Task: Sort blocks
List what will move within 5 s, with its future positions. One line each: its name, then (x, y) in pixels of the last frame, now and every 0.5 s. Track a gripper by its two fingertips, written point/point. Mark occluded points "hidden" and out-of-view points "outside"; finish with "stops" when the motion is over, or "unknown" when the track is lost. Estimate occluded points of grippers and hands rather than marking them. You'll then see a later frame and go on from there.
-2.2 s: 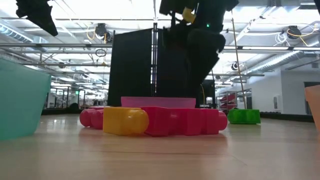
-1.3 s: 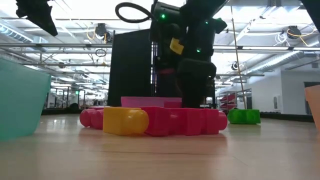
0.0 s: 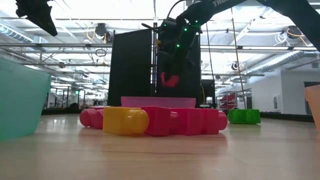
robot's right gripper: (166, 83)/(172, 84) (152, 70)/(162, 78) (138, 64)/(132, 66) (146, 98)/(126, 90) (147, 119)/(126, 109) (169, 122)/(154, 116) (169, 119)/(157, 115) (169, 118)/(162, 114) (166, 102)/(159, 100) (173, 111)/(158, 108) (174, 126)/(163, 124)

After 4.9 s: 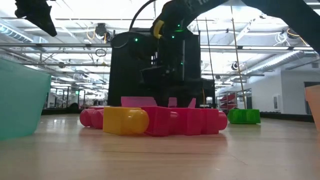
red block: (99, 118) (99, 118) (99, 118) (99, 118) (99, 118) (99, 118) (99, 118) (100, 118) (105, 116) (130, 105) (154, 93)
robot's right gripper: (176, 126)/(162, 123) (177, 124)/(171, 122) (136, 68)/(135, 68) (150, 80)/(152, 80) (157, 88)/(162, 88) (114, 55)/(121, 65) (81, 67)/(103, 72) (75, 106)/(100, 108) (91, 129)/(105, 127) (97, 90)/(106, 92) (143, 79)/(147, 80)

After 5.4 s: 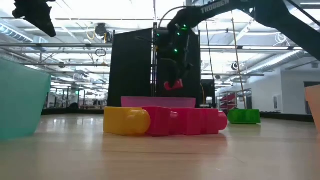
red block: (209, 121) (209, 121) (209, 121) (209, 121) (211, 121) (217, 121) (224, 121) (222, 120) (219, 120) stops
red block: (186, 122) (186, 122) (186, 122) (186, 122) (187, 122) (190, 122) (196, 122) stops
robot's right gripper: (171, 89)/(175, 88) (172, 89)/(178, 90) (162, 60)/(166, 72) (180, 35)/(167, 53) (202, 103)/(184, 107) (226, 137)/(207, 135) (225, 135)/(213, 133) (205, 98)/(211, 100) (199, 98)/(213, 98) (198, 97)/(222, 98) (201, 128)/(227, 124)

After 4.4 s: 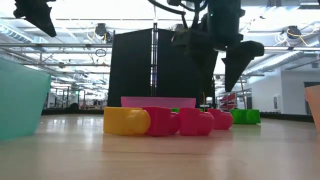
red block: (217, 119) (219, 119) (218, 119) (193, 93) (173, 80) (177, 85) hidden hidden hidden hidden hidden
red block: (197, 122) (197, 122) (197, 122) (197, 122) (197, 122) (197, 122) (197, 122) (197, 122) (197, 122) (206, 121) (217, 119)
robot's right gripper: (203, 98)/(225, 97) (197, 116)/(223, 114) (203, 143)/(223, 138) (191, 116)/(203, 115) (159, 79)/(167, 81) (175, 86)/(182, 87) (169, 90)/(181, 93) (174, 60)/(173, 70) (193, 80)/(166, 78) (210, 144)/(176, 135) (207, 147)/(195, 143)

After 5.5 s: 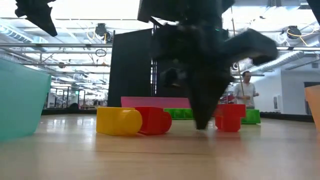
red block: (229, 118) (229, 118) (229, 118) (230, 118) (232, 118) (221, 111) (175, 72) (135, 39) (143, 49) (149, 64) (154, 83)
robot's right gripper: (197, 138)/(197, 138) (165, 87)/(165, 87) (222, 60)/(204, 65) (246, 89)/(207, 93) (255, 137)/(214, 134) (243, 141)/(226, 139) (168, 92)/(160, 91) (124, 42)/(125, 43) (139, 52)/(142, 53) (144, 68)/(147, 69) (150, 92)/(152, 93)

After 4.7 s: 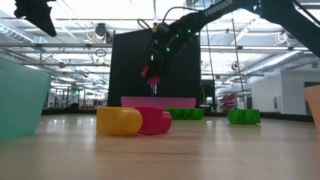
red block: (150, 75) (158, 90) hidden hidden hidden hidden hidden hidden hidden hidden hidden
red block: (152, 120) (152, 120) (152, 120) (152, 120) (152, 120) (152, 120) (153, 120) (158, 120) (164, 120) (164, 103) (160, 85)
robot's right gripper: (145, 79)/(147, 80) (152, 96)/(154, 97) (154, 96)/(159, 99) (143, 29)/(140, 43) (147, 39)/(134, 47) (149, 84)/(124, 83) (150, 99)/(120, 94) (152, 139)/(124, 126) (157, 137)/(140, 128) (158, 130)/(145, 123) (145, 67)/(141, 68)

